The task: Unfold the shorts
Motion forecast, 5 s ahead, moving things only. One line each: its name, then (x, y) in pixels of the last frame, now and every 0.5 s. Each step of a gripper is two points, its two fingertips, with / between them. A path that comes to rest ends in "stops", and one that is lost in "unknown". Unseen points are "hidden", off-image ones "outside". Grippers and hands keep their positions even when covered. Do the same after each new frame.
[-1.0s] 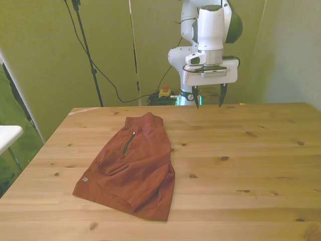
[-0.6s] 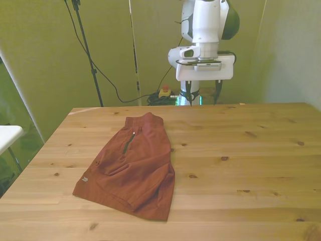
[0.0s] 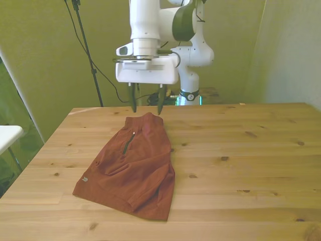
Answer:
rust-red shorts: (136, 173) (136, 173) (136, 173) (136, 173) (136, 172) (136, 172) (136, 172) (137, 171) (166, 170) (168, 174) (172, 174)
gripper: (134, 111)/(156, 113) (101, 137)/(117, 144) (101, 157)/(115, 165) (102, 160)/(116, 168) (107, 163)/(113, 167) (107, 163)/(108, 164) (119, 142)/(119, 142) (167, 126)/(167, 126) (242, 140)/(242, 140) (240, 148)/(245, 149) (225, 124)/(239, 126)

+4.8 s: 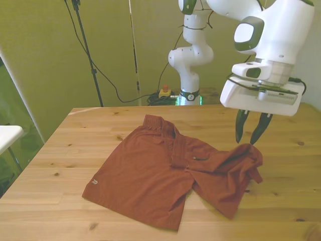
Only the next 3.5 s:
rust-red shorts: (171, 174) (173, 175) (174, 175) (175, 175) (175, 175) (173, 176) (172, 176) (186, 166)
gripper: (239, 138)/(250, 139) (181, 123)/(202, 125) (161, 153)/(185, 149) (165, 162)/(188, 157) (169, 166)/(189, 161) (173, 167)/(183, 164) (180, 161)/(180, 161) (219, 125)/(219, 125)

